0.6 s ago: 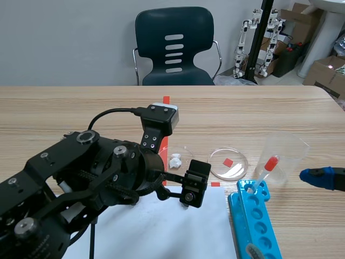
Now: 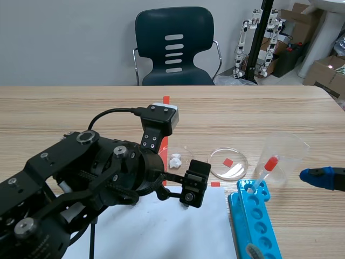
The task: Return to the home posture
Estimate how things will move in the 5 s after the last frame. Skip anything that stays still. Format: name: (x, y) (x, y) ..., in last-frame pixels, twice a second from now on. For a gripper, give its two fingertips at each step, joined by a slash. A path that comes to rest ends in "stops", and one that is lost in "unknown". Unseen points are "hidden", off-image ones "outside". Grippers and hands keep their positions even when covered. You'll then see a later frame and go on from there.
robot's left gripper: (146, 166)/(191, 177) (130, 187)/(173, 199) (70, 172)/(115, 190) (38, 157)/(90, 184) (26, 182)/(79, 212) (27, 179)/(80, 208) (27, 179)/(80, 208) (27, 179)/(80, 208) (28, 179)/(81, 209) (31, 180)/(83, 211) (31, 180)/(83, 211)

